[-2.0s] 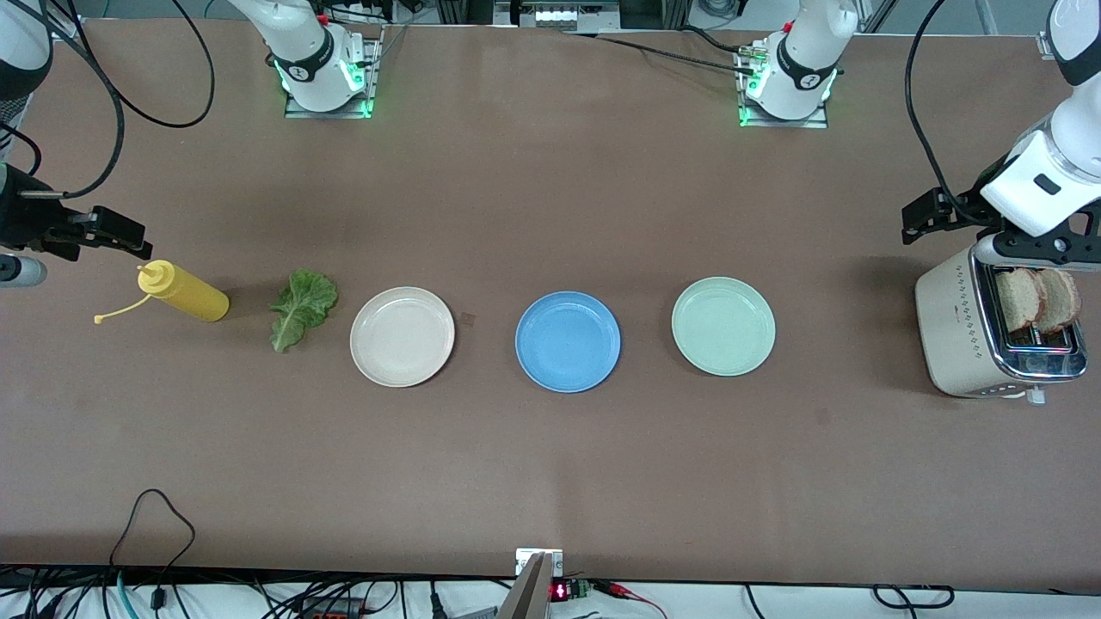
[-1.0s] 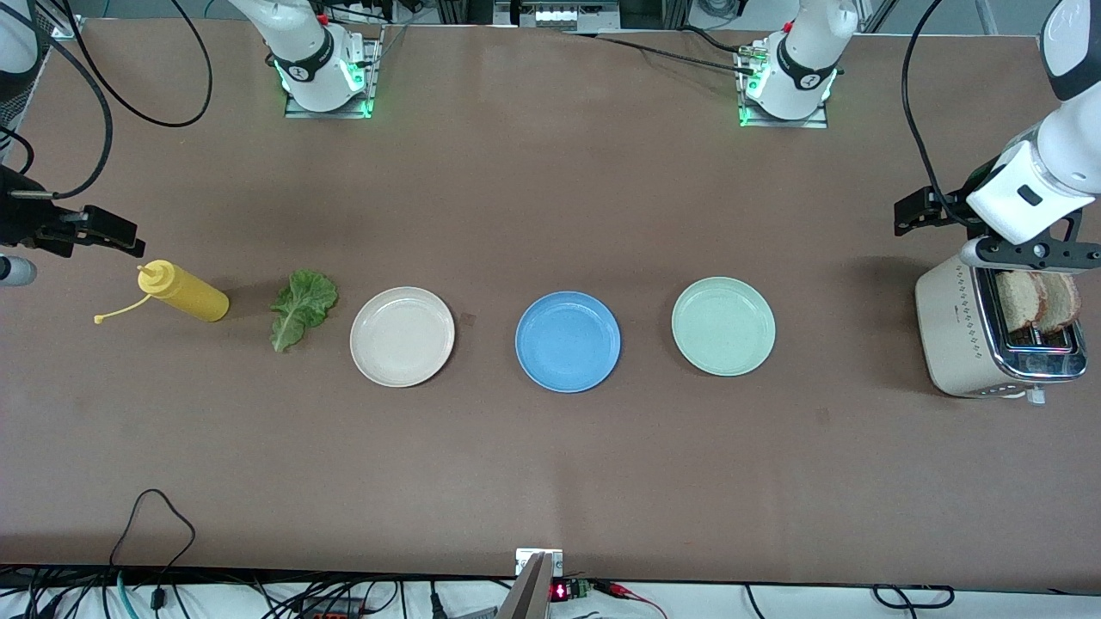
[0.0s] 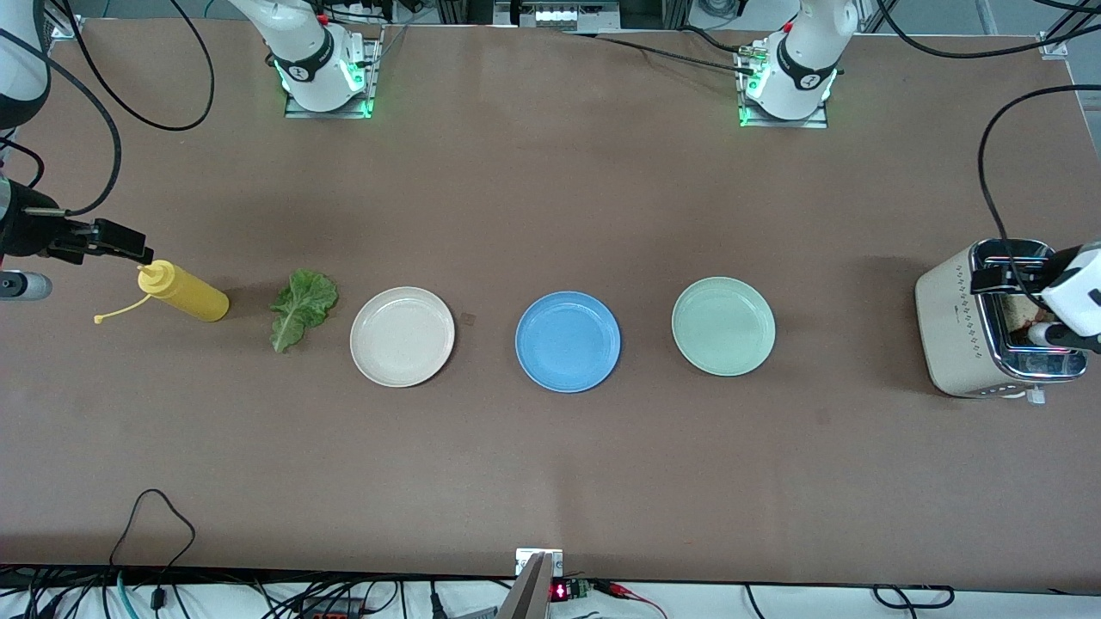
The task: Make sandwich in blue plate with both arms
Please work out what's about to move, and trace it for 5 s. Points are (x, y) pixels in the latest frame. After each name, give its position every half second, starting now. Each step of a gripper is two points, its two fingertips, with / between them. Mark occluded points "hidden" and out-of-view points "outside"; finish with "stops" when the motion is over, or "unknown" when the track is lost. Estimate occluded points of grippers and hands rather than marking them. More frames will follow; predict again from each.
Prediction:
bread slice: (1020, 301) (1020, 301) (1020, 301) (1020, 298) (1026, 289) (1010, 280) (886, 285) (726, 286) (632, 309) (566, 338) (561, 336)
robot's left gripper: (974, 288)/(1038, 295) (1017, 283)/(1074, 291) (1023, 297)/(1066, 303) (1024, 294)/(1034, 295) (1034, 286)/(1039, 287) (1063, 254)/(1068, 255) (902, 276)/(906, 279) (740, 279)/(742, 281) (632, 314)/(634, 315) (582, 334)/(583, 335) (577, 331)/(578, 332)
robot's right gripper: (83, 258)/(147, 258) (117, 269)/(175, 269) (147, 278)/(201, 278) (154, 279)/(209, 277) (153, 279)/(208, 278) (155, 291)/(210, 289) (177, 316)/(228, 315) (220, 336)/(267, 341) (258, 341)/(301, 346) (261, 332)/(304, 336) (259, 327)/(301, 331)

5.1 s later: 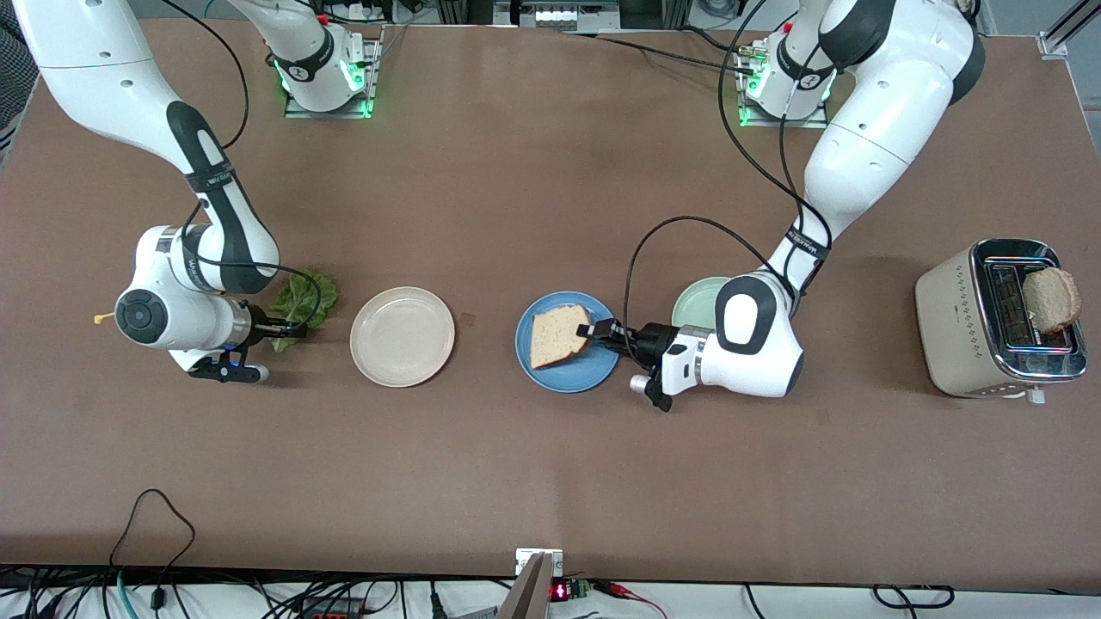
green lettuce leaf: (303, 306) (299, 309) (295, 311) (334, 318) (431, 328) (527, 339) (559, 332) (584, 326) stops
robot's left gripper: (577, 331)/(579, 332) (600, 334)/(614, 349) (665, 318)/(686, 350) (732, 302)/(764, 339) (823, 291)/(873, 332) (885, 283)/(956, 314) (893, 291)/(967, 311) (893, 291)/(968, 309) (892, 290)/(967, 309) (890, 290)/(964, 309) (904, 285)/(976, 302)
robot's right gripper: (261, 327)/(300, 331) (277, 329)/(286, 330) (276, 335)/(277, 335) (273, 330)/(275, 330) (385, 323)/(386, 324) (493, 343)/(494, 345) (538, 340)/(539, 341) (543, 330)/(552, 348) (485, 328)/(510, 368) (344, 293)/(383, 326) (194, 249)/(249, 256)

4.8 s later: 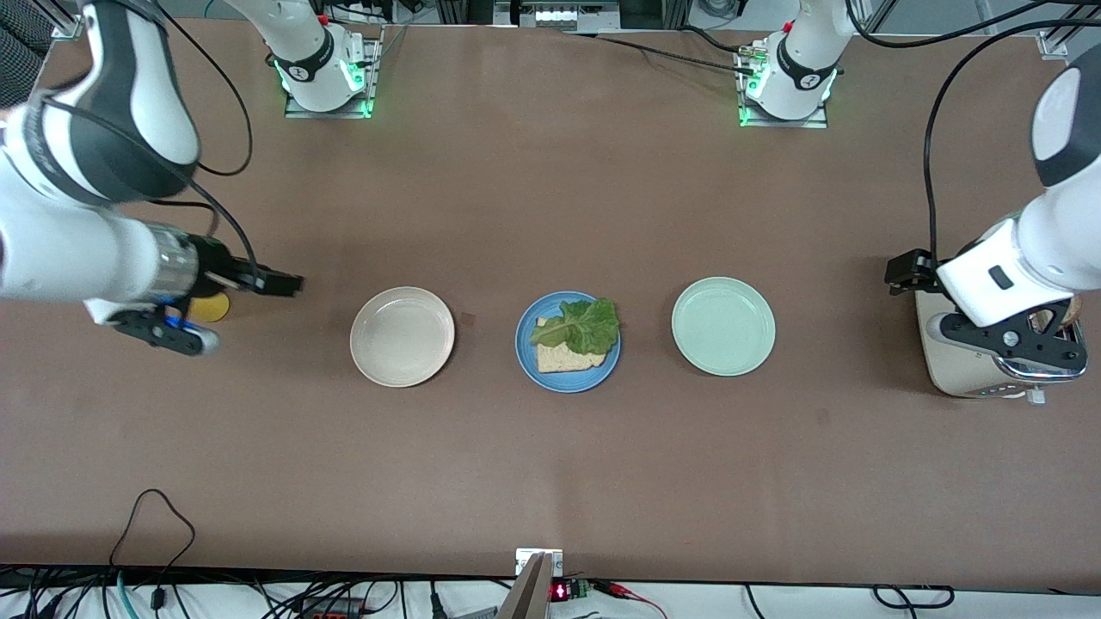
yellow mustard bottle: (184, 291) (184, 291) (184, 291) (184, 291) (184, 291) (184, 291) (184, 291) (184, 291) (189, 293) (201, 298) (224, 317)
robot's right gripper: (247, 267)/(298, 283) (126, 215)/(180, 209) (64, 224)/(112, 203) (77, 261)/(116, 233) (114, 287)/(144, 255) (139, 312)/(166, 276) (146, 320)/(172, 280) (172, 315)/(195, 275) (207, 323)/(225, 282) (225, 322)/(236, 295) (230, 349)/(238, 321)

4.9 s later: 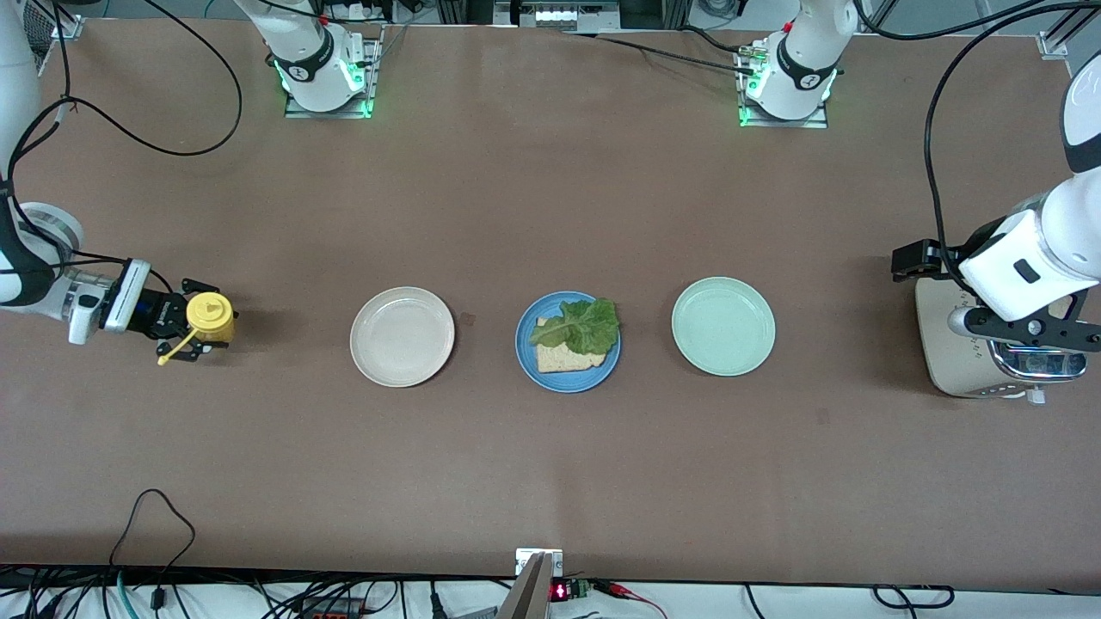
yellow mustard bottle: (210, 316) (286, 317) (362, 318) (429, 312) (450, 311) (408, 326) (361, 336) (276, 312) (192, 287) (194, 288) (211, 293)
robot's left gripper: (898, 275)/(970, 285) (906, 276)/(979, 285) (906, 276)/(979, 285) (905, 275)/(977, 285) (904, 275)/(976, 285) (892, 273)/(963, 284) (893, 273)/(964, 284) (904, 276)/(976, 283) (918, 257)/(988, 260) (965, 276)/(1031, 272) (1052, 308)/outside
robot's right gripper: (232, 345)/(240, 317) (250, 355)/(256, 329) (322, 343)/(329, 318) (401, 321)/(407, 297) (447, 326)/(452, 304) (436, 339)/(442, 317) (312, 346)/(323, 320) (190, 325)/(197, 298) (187, 310)/(192, 287) (229, 314)/(235, 291) (247, 317)/(252, 295)

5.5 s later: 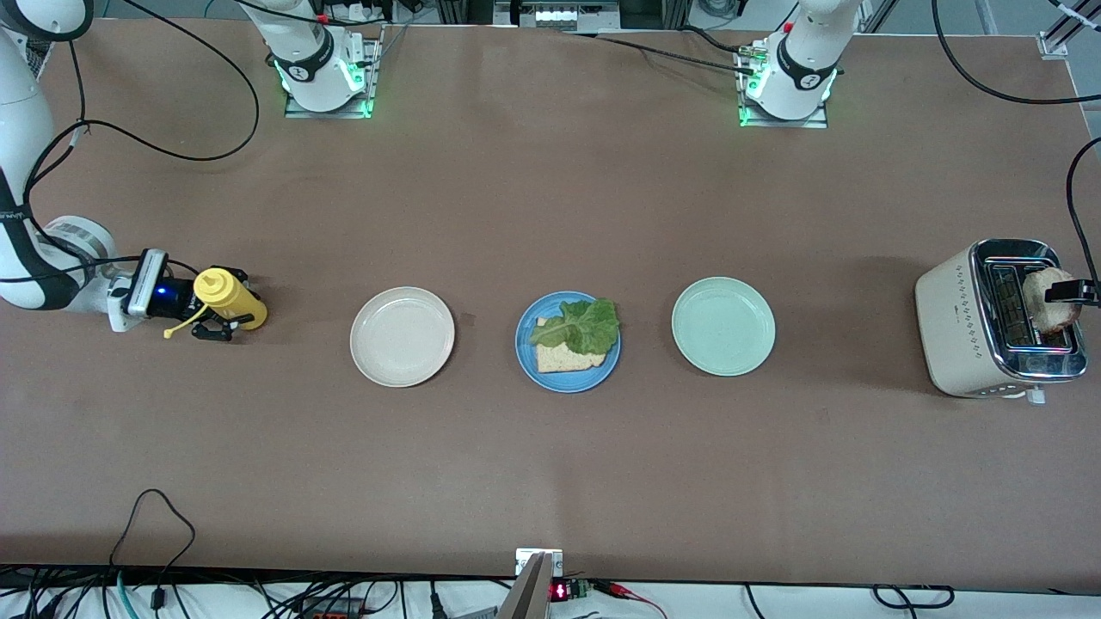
bread slice: (1051, 299) (1031, 300) (1011, 300) (991, 301) (765, 284) (645, 288) (593, 306) (562, 321) (571, 328) stops
robot's left gripper: (1049, 296)/(1099, 302) (1049, 297)/(1063, 299) (1094, 287)/outside (1025, 283)/(1031, 285) (776, 262)/(780, 266) (629, 313)/(631, 314) (577, 318)/(579, 319) (585, 319)/(586, 321) (598, 326)/(607, 339) (628, 324)/(647, 353) (708, 309)/(738, 343)
robot's right gripper: (259, 317)/(264, 297) (250, 326)/(260, 284) (227, 323)/(240, 281) (154, 320)/(168, 276) (45, 297)/(62, 242) (43, 274)/(71, 209) (100, 247)/(162, 210) (100, 243)/(169, 236) (116, 247)/(181, 244) (100, 243)/(167, 241) (105, 242)/(171, 241)

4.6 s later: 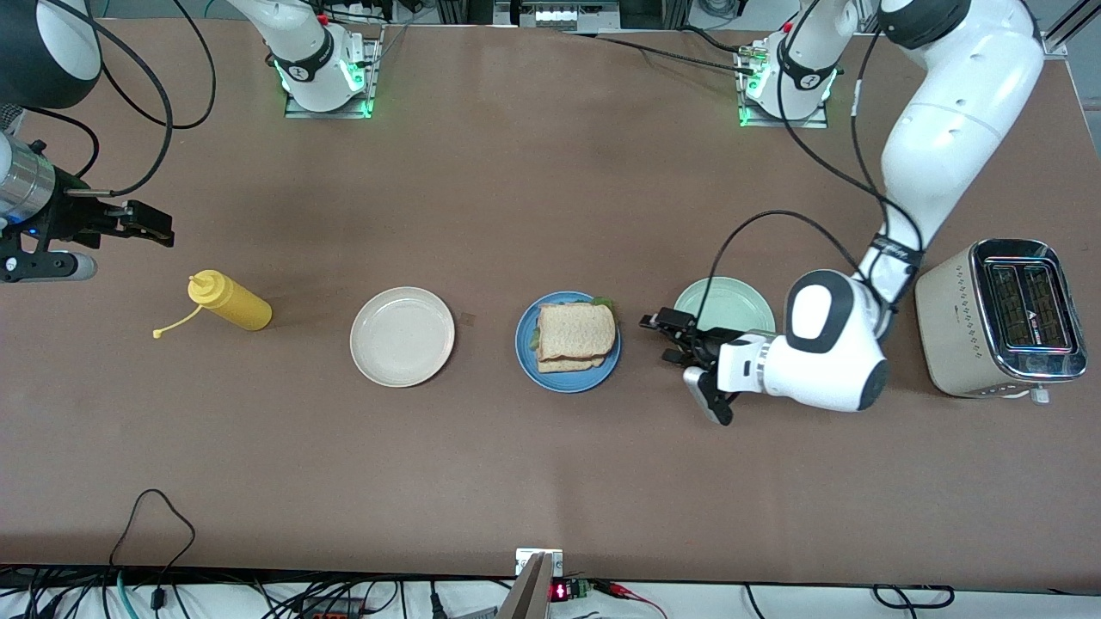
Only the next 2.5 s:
robot's left gripper: (644, 321)/(664, 352) (723, 297)/(757, 333) (836, 263)/(895, 297) (872, 216)/(942, 228) stops

